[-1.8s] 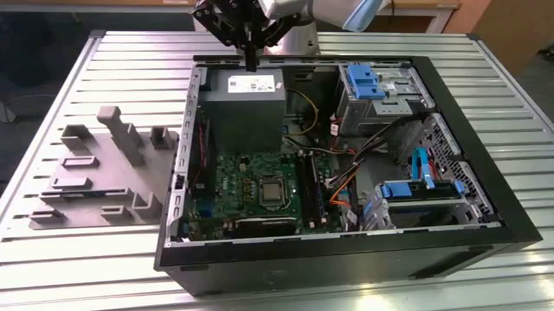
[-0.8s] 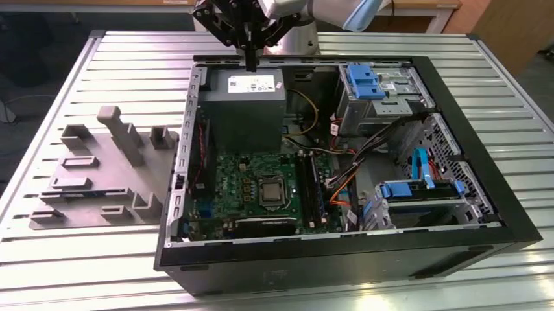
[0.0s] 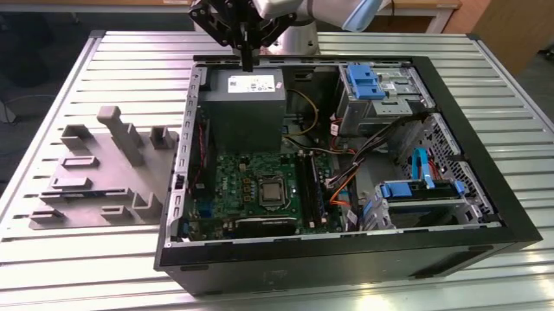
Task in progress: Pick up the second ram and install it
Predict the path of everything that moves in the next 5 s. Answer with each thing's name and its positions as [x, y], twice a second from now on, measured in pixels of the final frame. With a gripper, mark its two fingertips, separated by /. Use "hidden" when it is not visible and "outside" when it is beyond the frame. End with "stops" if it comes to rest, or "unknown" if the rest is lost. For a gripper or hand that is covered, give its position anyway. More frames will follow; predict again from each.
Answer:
gripper: [249, 74]/[249, 74] [244, 74]/[244, 74] [240, 74]/[240, 74] [235, 75]/[235, 75] [229, 75]/[228, 75] [223, 75]/[223, 75] [218, 75]/[217, 75] [213, 75]/[212, 75] [207, 76]/[206, 76] [201, 76]/[201, 76] [195, 76]/[195, 76]

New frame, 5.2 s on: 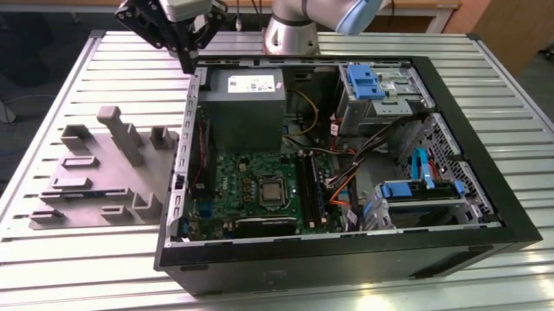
gripper: [193, 77]/[192, 77] [186, 77]/[186, 77] [181, 78]/[180, 78] [176, 81]/[176, 81] [172, 84]/[171, 84] [168, 87]/[167, 87] [163, 90]/[163, 90] [158, 94]/[158, 94] [154, 98]/[153, 98] [149, 101]/[148, 101] [144, 105]/[143, 105]

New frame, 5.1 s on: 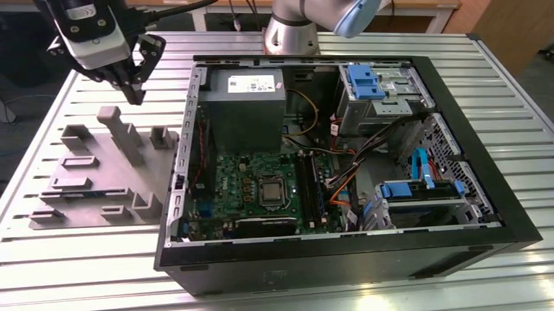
gripper: [143, 106]/[142, 106] [138, 110]/[137, 110] [132, 114]/[131, 114] [126, 118]/[126, 118] [121, 121]/[120, 121] [115, 124]/[114, 124] [109, 127]/[109, 127] [104, 130]/[103, 130] [98, 133]/[97, 133] [92, 136]/[92, 136] [87, 139]/[87, 139]

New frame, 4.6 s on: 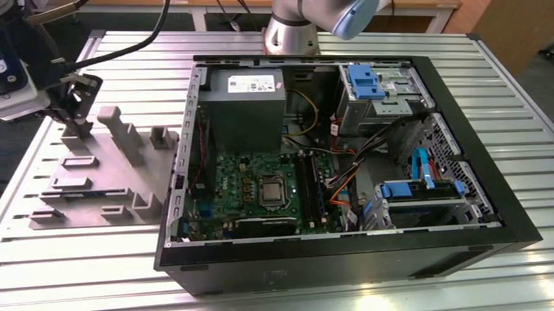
gripper: [91, 137]/[91, 137] [86, 139]/[86, 139] [81, 142]/[81, 142] [76, 144]/[75, 144] [71, 147]/[71, 147] [68, 150]/[68, 150] [67, 153]/[66, 153] [67, 156]/[66, 156] stops

